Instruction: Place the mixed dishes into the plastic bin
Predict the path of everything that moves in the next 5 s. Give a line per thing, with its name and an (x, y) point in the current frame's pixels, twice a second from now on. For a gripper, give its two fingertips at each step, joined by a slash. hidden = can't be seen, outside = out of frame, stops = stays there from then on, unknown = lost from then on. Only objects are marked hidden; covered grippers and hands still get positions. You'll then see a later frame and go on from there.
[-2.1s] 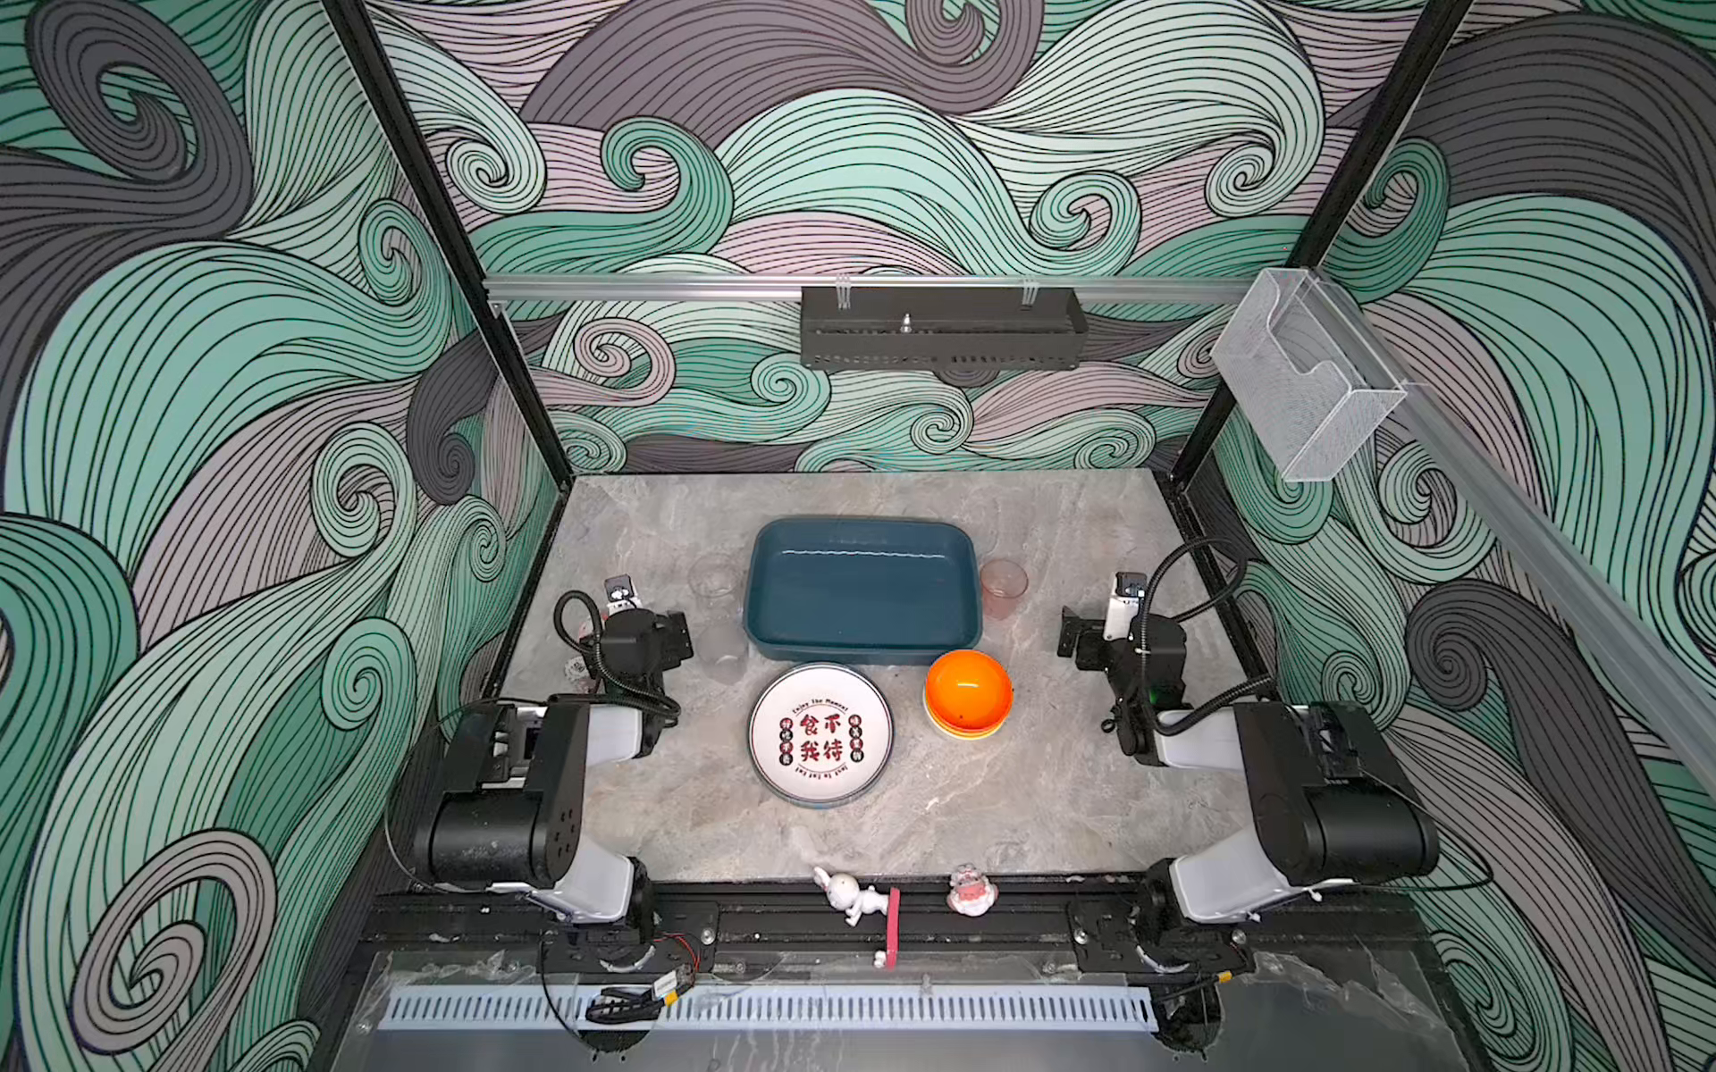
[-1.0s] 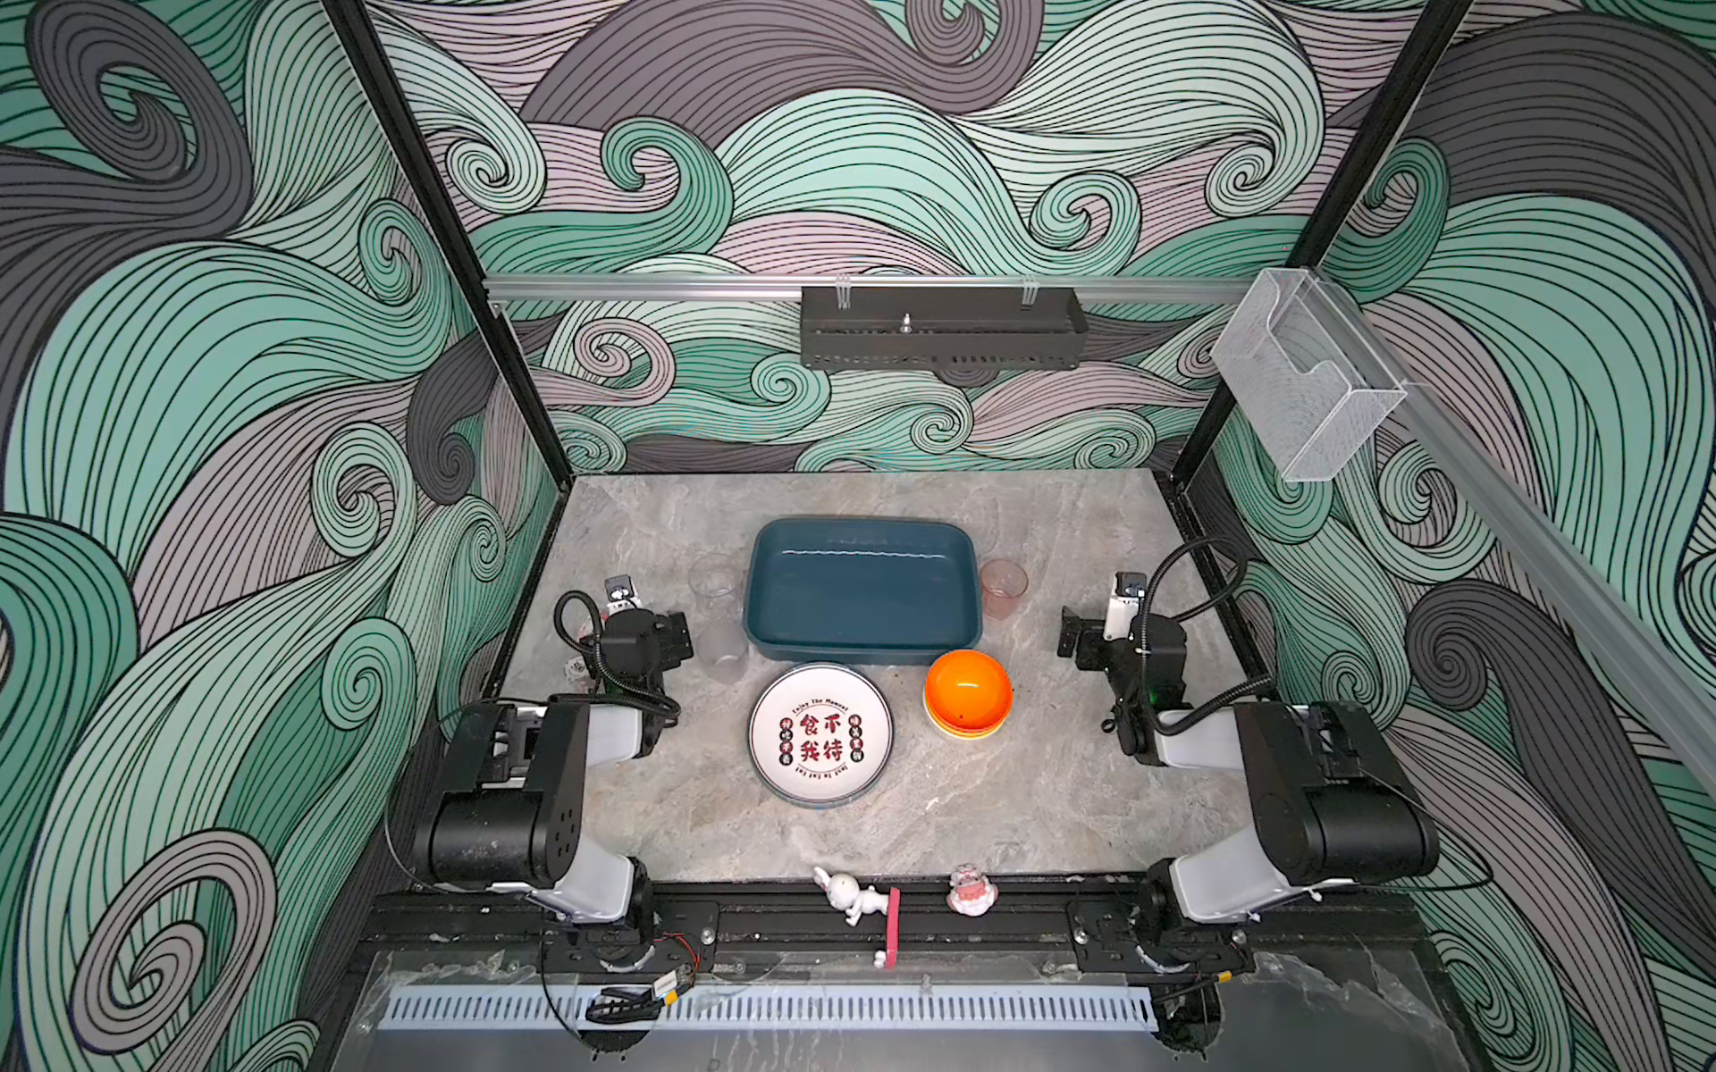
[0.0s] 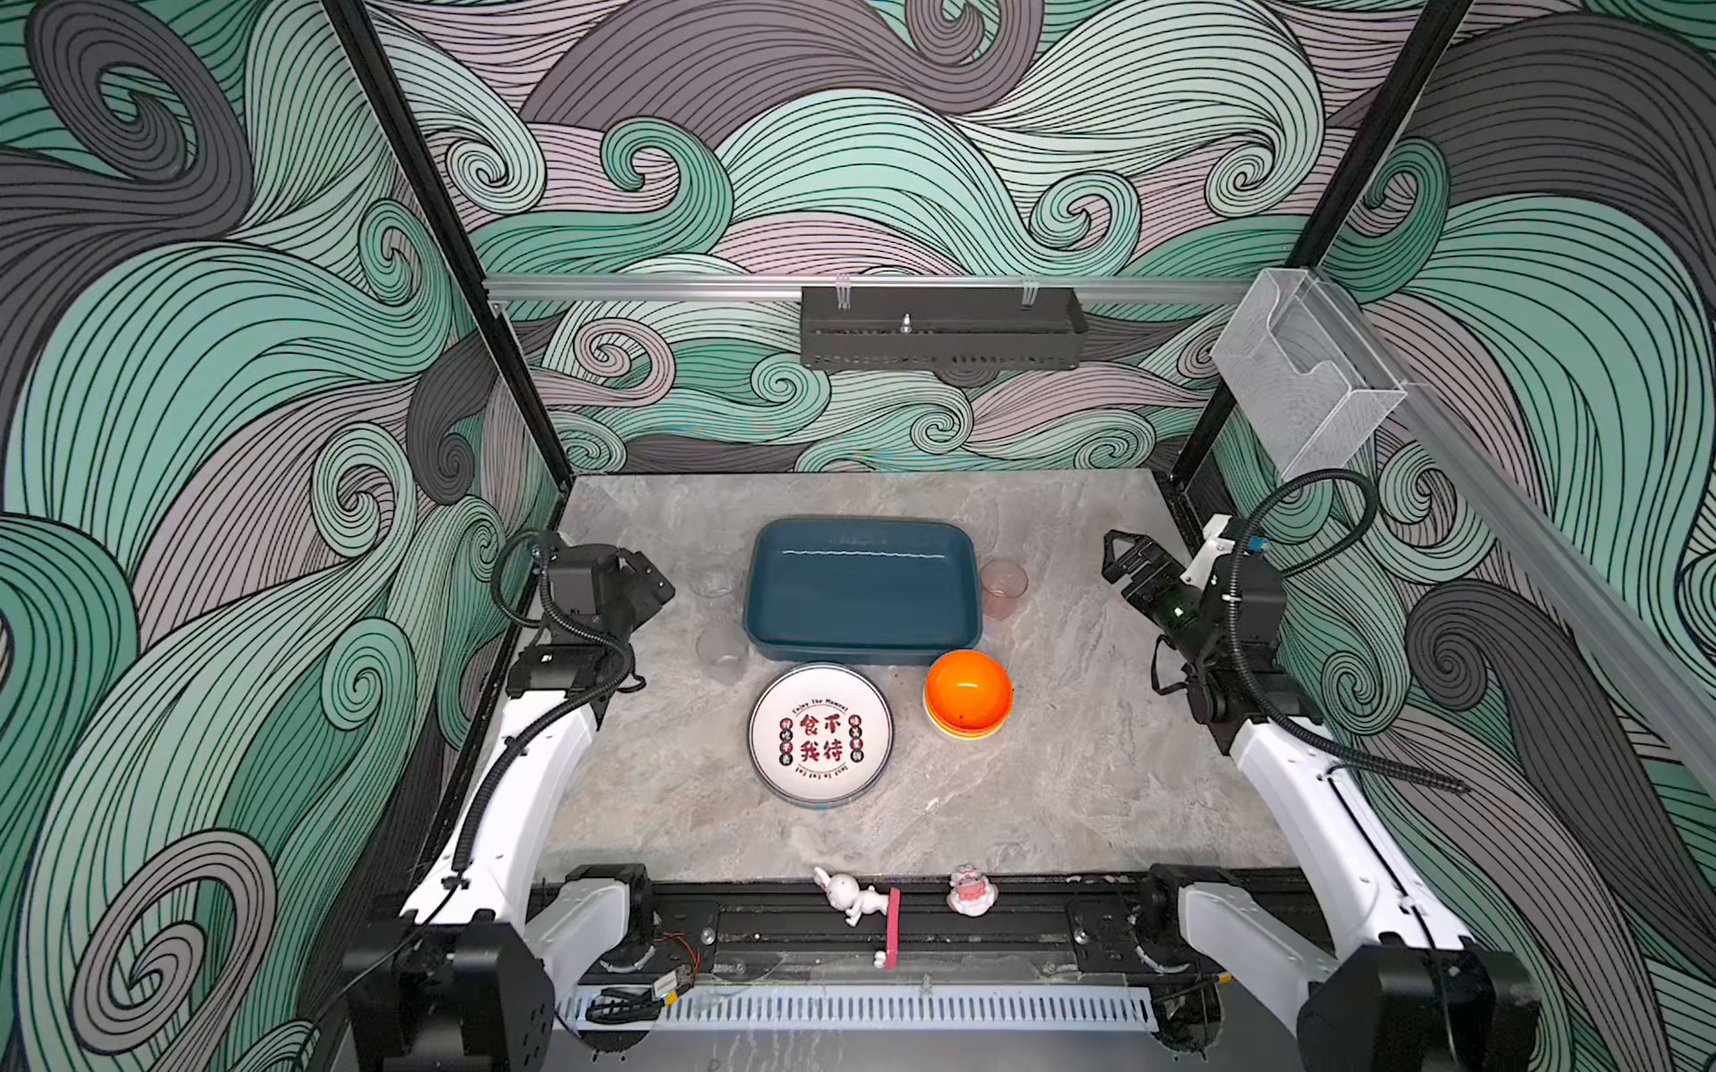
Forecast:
robot's left gripper: (594, 608)/(647, 566) (672, 714)/(714, 676) (704, 763)/(735, 726) (720, 770)/(745, 739) (725, 772)/(751, 743) (728, 772)/(753, 745) (732, 770)/(753, 747) (735, 768)/(754, 748) (735, 768)/(752, 750) (744, 756)/(747, 753) (741, 748)/(743, 747)
robot's right gripper: (1109, 535)/(1153, 572) (1012, 573)/(1039, 588) (920, 650)/(946, 648) (870, 690)/(900, 680) (862, 702)/(893, 690) (860, 709)/(889, 697) (861, 711)/(884, 701) (866, 711)/(878, 705) (865, 710)/(866, 710) (859, 717)/(862, 715) (855, 692)/(874, 685)

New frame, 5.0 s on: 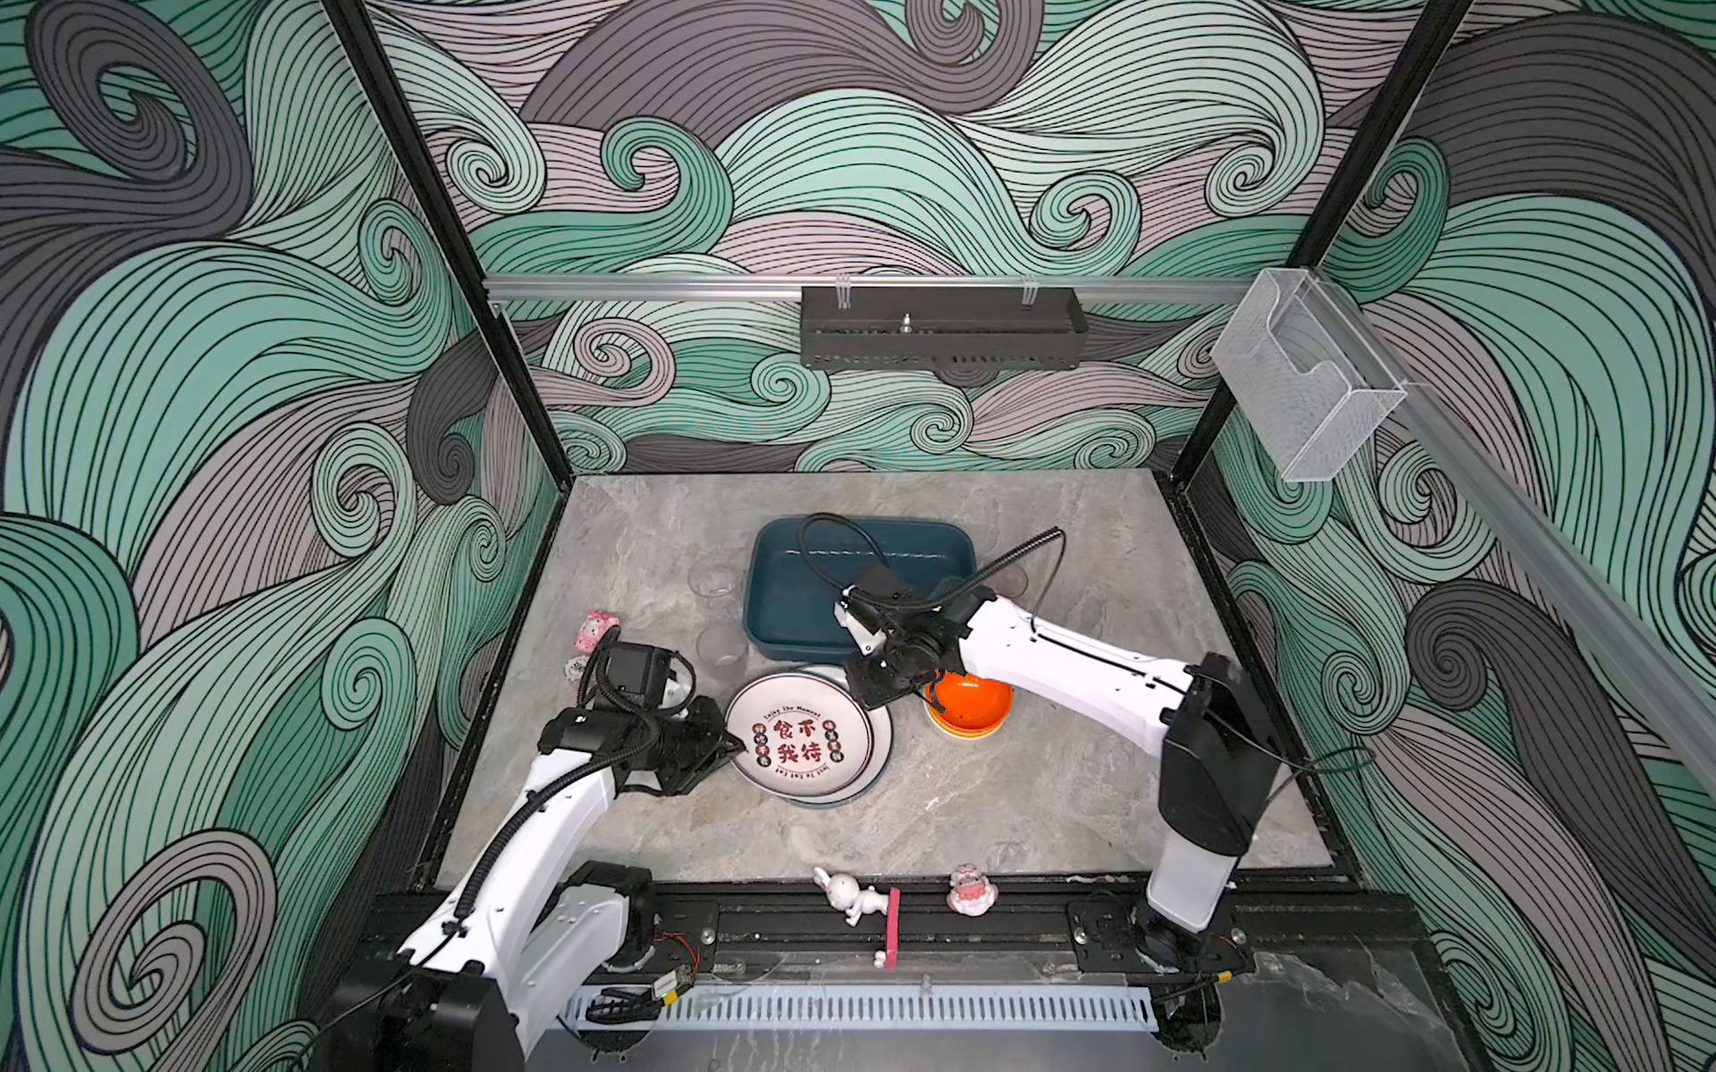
white plate with red characters: (796, 734) (807, 694) (828, 659) (824, 649) (826, 623) (828, 602) stops
robot's left gripper: (741, 750)/(743, 749) (747, 715)/(749, 713) (773, 678)/(774, 677) (770, 681)/(781, 667) (737, 693)/(763, 667) (730, 711)/(760, 683) (730, 719)/(761, 690) (732, 721)/(763, 693) (733, 720)/(764, 691) (730, 731)/(761, 702) (724, 753)/(758, 723)
robot's right gripper: (854, 695)/(872, 688) (886, 674)/(914, 670) (884, 655)/(899, 659) (887, 639)/(889, 640) (887, 616)/(888, 617) (883, 581)/(885, 582) (879, 584)/(881, 585) (875, 589)/(877, 590) (872, 591)/(882, 597) (892, 584)/(908, 591) (903, 609)/(925, 611)

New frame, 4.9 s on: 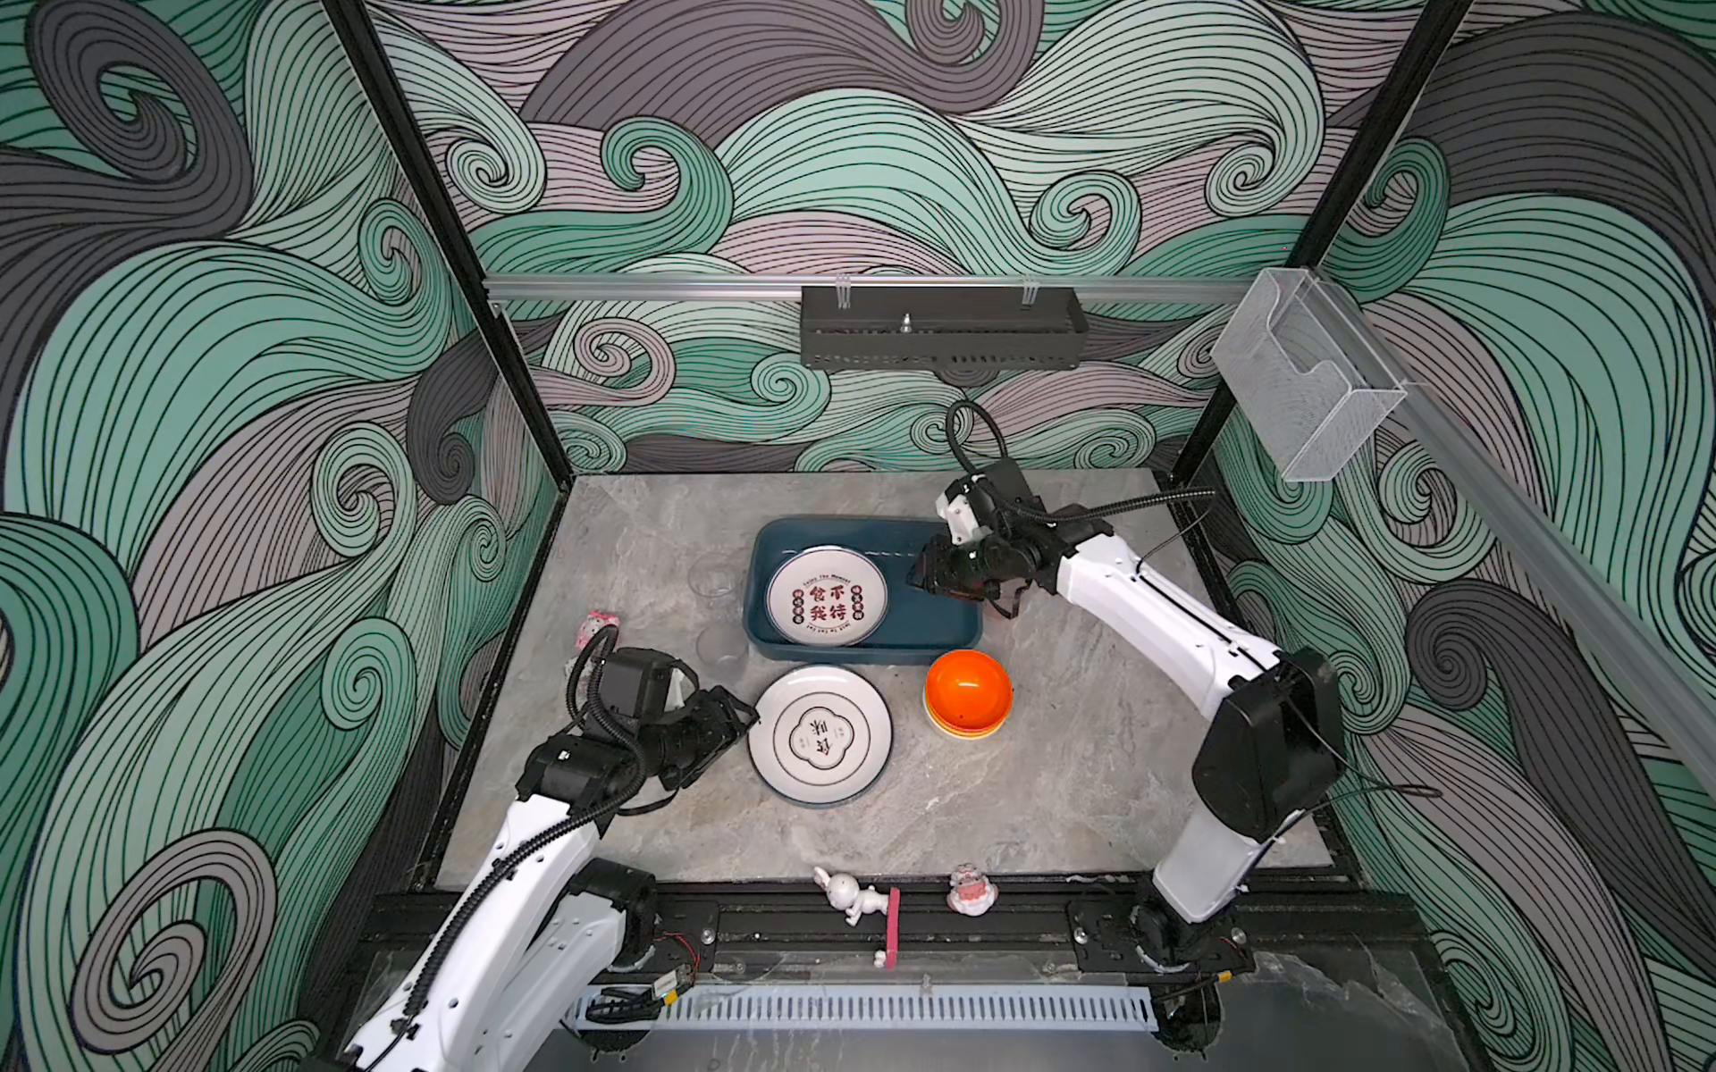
robot's left gripper: (725, 745)/(758, 716) (730, 772)/(762, 742) (739, 769)/(767, 743) stops
robot's right gripper: (907, 581)/(928, 586) (890, 664)/(915, 660) (873, 696)/(902, 687) (864, 702)/(893, 692) (861, 706)/(889, 696) (859, 709)/(886, 699) (860, 710)/(879, 702) (857, 712)/(881, 702) (860, 707)/(889, 695) (862, 710)/(884, 701) (864, 711)/(878, 706)

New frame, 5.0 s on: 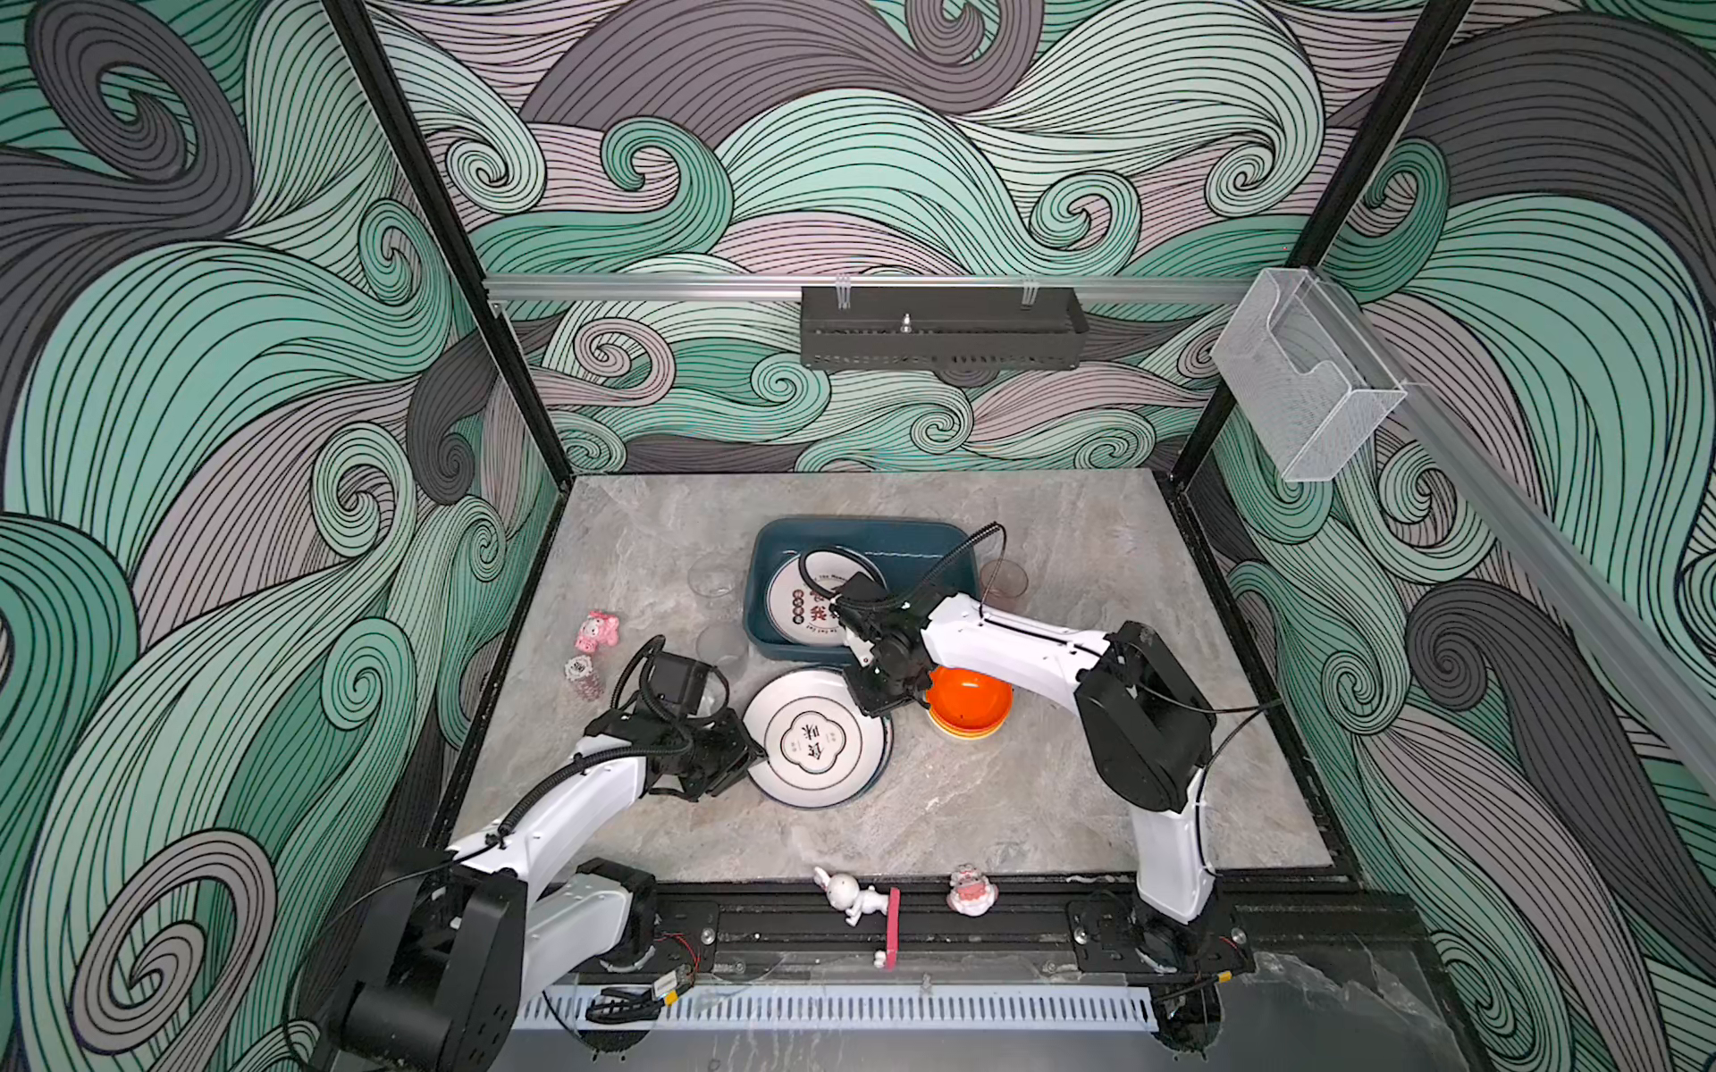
white plate with black flower outline: (812, 737) (804, 740) (807, 740) (803, 738) (806, 706) (828, 678) (845, 653) (855, 645) (863, 633) (856, 598) (848, 591)
robot's left gripper: (751, 770)/(767, 755) (749, 774)/(764, 760) (750, 774)/(755, 769) (754, 762)/(756, 761) (753, 734)/(755, 732) (772, 699)/(773, 698) (790, 680)/(791, 678) (791, 680)/(799, 669) (769, 696)/(793, 669) (750, 724)/(779, 697) (747, 735)/(777, 707)
robot's right gripper: (864, 711)/(878, 706) (862, 716)/(870, 712) (862, 716)/(869, 714) (853, 702)/(875, 693) (877, 668)/(903, 661) (904, 644)/(927, 648) (895, 635)/(907, 640) (903, 631)/(904, 632) (920, 625)/(921, 626) (906, 587)/(908, 588) (892, 577)/(893, 578)

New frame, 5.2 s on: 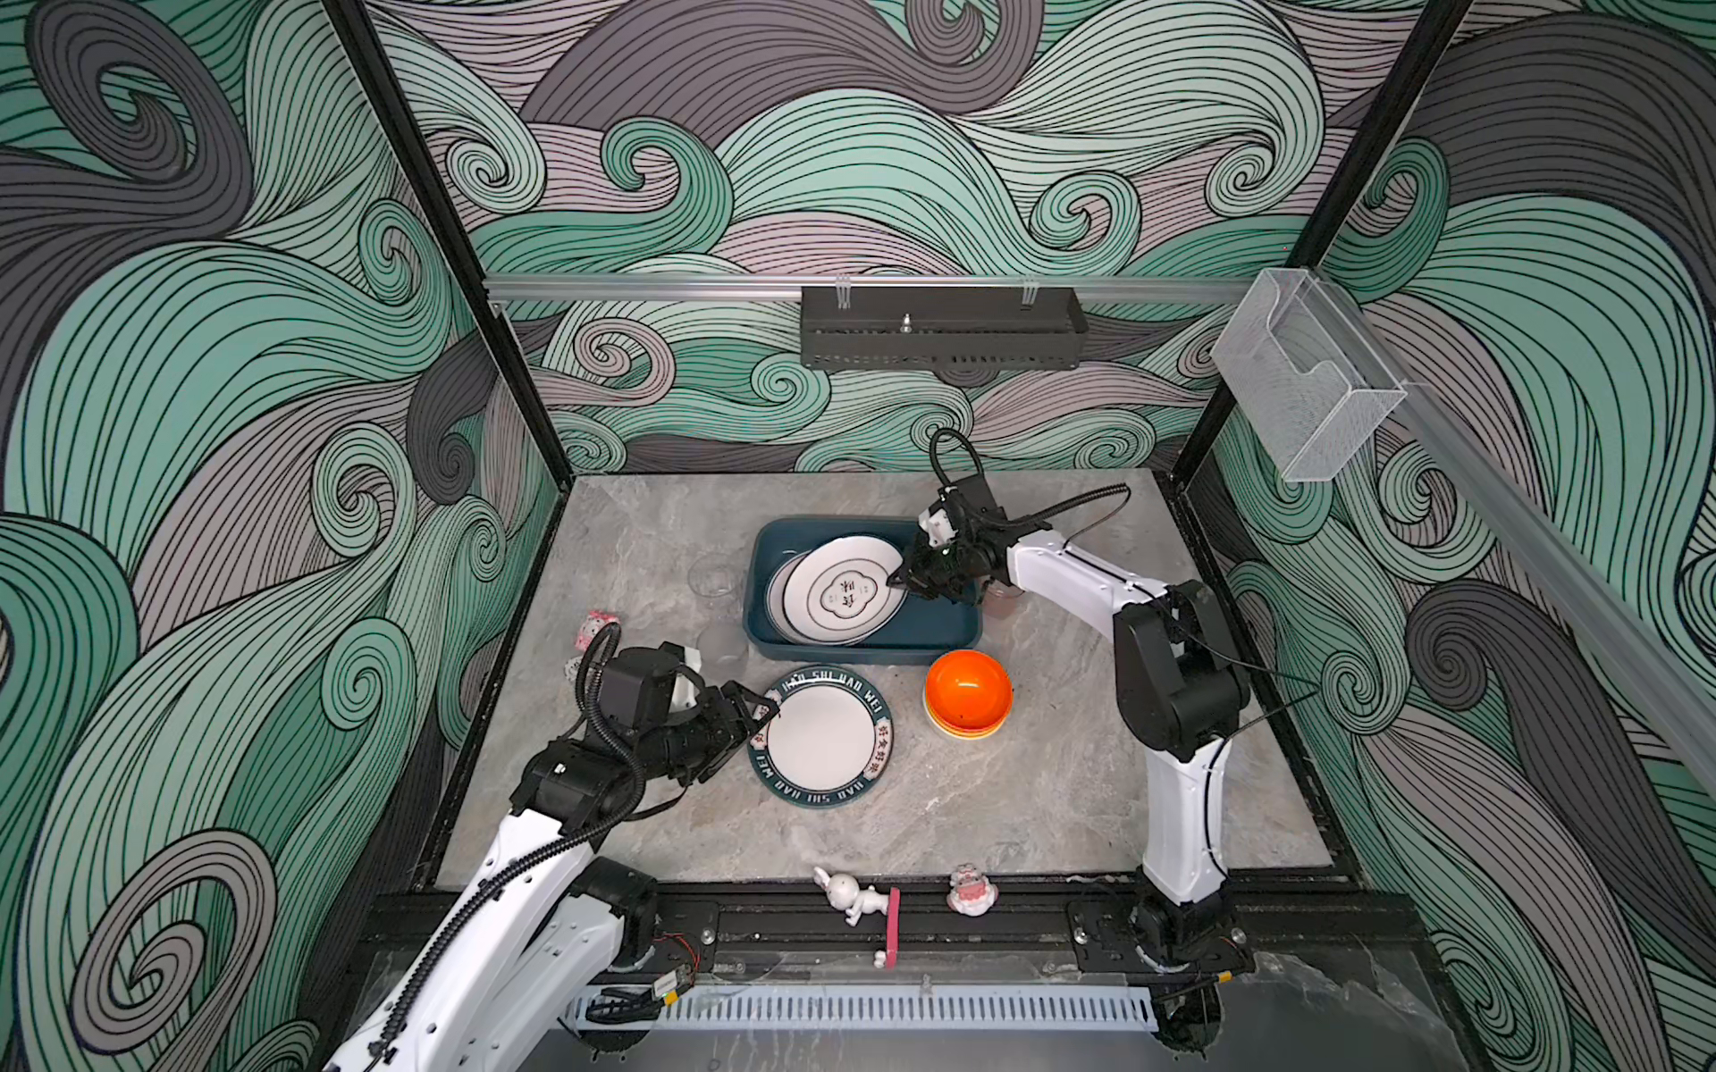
robot's left gripper: (747, 736)/(777, 708) (749, 737)/(779, 709) (750, 738)/(780, 709) (750, 737)/(780, 708) (750, 738)/(780, 710) (747, 742)/(778, 713) (736, 750)/(769, 721) (733, 761)/(769, 733) (740, 771)/(775, 745) stops
robot's right gripper: (890, 581)/(892, 583) (885, 585)/(887, 586) (878, 587)/(879, 588) (877, 584)/(883, 587) (886, 592)/(893, 595) (891, 591)/(904, 597) (904, 597)/(923, 602) (888, 655)/(912, 652) (872, 695)/(898, 687) (863, 697)/(892, 688) (858, 699)/(887, 690)

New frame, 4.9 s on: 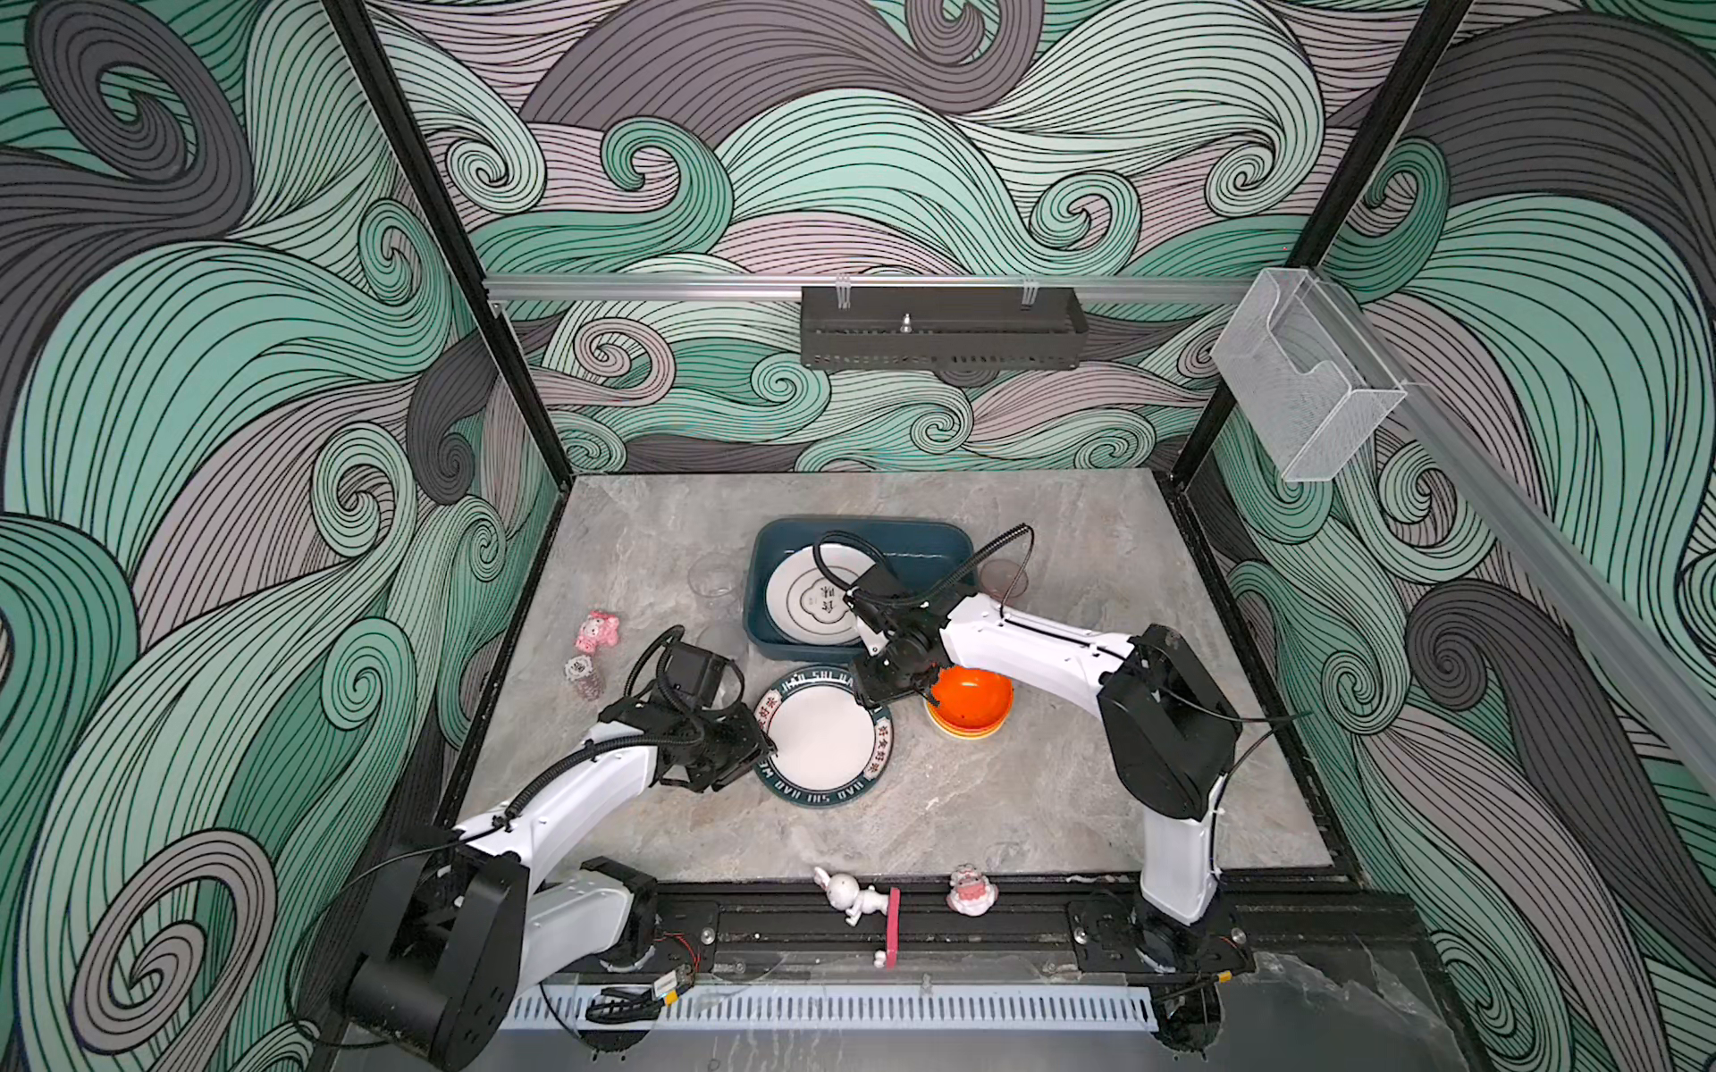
white plate with dark green lettered rim: (820, 737) (820, 737) (818, 737) (811, 741) (805, 742) (807, 740) (803, 740) (808, 716) (823, 686) (841, 666) (846, 660)
robot's left gripper: (752, 766)/(776, 749) (754, 766)/(774, 751) (755, 767)/(771, 755) (753, 775)/(771, 761) (750, 777)/(768, 764) (754, 774)/(759, 770) (757, 766)/(759, 764) (757, 745)/(759, 744) (775, 715)/(777, 714) (793, 694)/(794, 692) (792, 692)/(799, 685)
robot's right gripper: (859, 699)/(888, 690) (858, 703)/(884, 694) (864, 704)/(879, 698) (865, 708)/(870, 706) (863, 709)/(864, 708) (862, 710)/(865, 709) (856, 703)/(869, 697) (866, 683)/(889, 676) (901, 657)/(927, 659) (895, 648)/(911, 652) (902, 638)/(903, 639)

